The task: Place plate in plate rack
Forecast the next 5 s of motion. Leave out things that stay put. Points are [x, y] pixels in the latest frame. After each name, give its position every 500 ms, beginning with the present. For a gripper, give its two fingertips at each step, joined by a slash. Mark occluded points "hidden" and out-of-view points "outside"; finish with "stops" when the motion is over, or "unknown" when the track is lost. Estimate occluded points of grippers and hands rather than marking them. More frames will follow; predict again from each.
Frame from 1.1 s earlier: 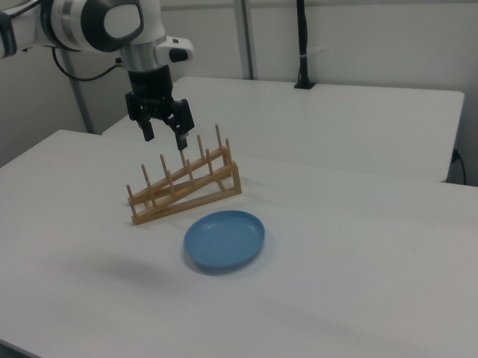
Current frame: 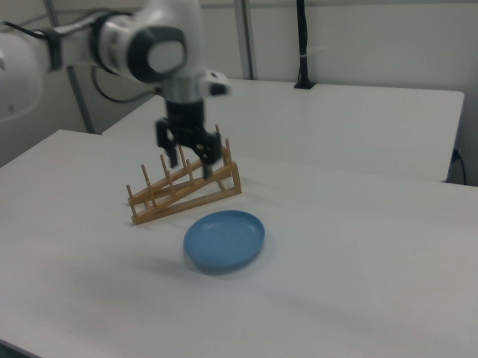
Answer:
blue plate: [224, 239] [224, 239] [224, 239] [224, 239] [226, 238] [235, 216] [256, 160] [268, 116] [250, 111] [233, 106] [220, 102]
gripper: [202, 174]/[172, 164] [263, 226]/[233, 215] [271, 244]/[251, 237] [273, 248]/[256, 243] [265, 247]/[261, 246] [267, 237]/[265, 237] [312, 161]/[310, 161] [291, 80]/[290, 81] [245, 58]/[244, 59] [222, 65]/[221, 66] [222, 74]/[222, 75]

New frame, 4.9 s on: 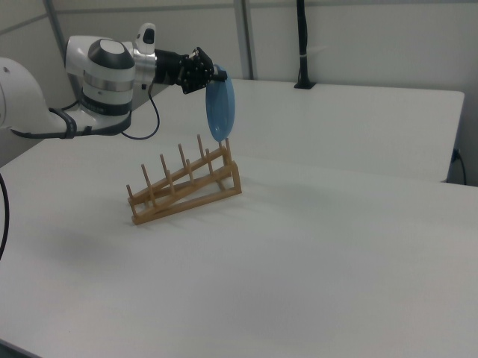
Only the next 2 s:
blue plate: [220, 103] [218, 101] [216, 122] [216, 129] [216, 134]
gripper: [224, 75]/[223, 76] [220, 72]/[219, 73] [218, 87]/[217, 89] [215, 86]/[206, 103] [170, 94]/[154, 86]

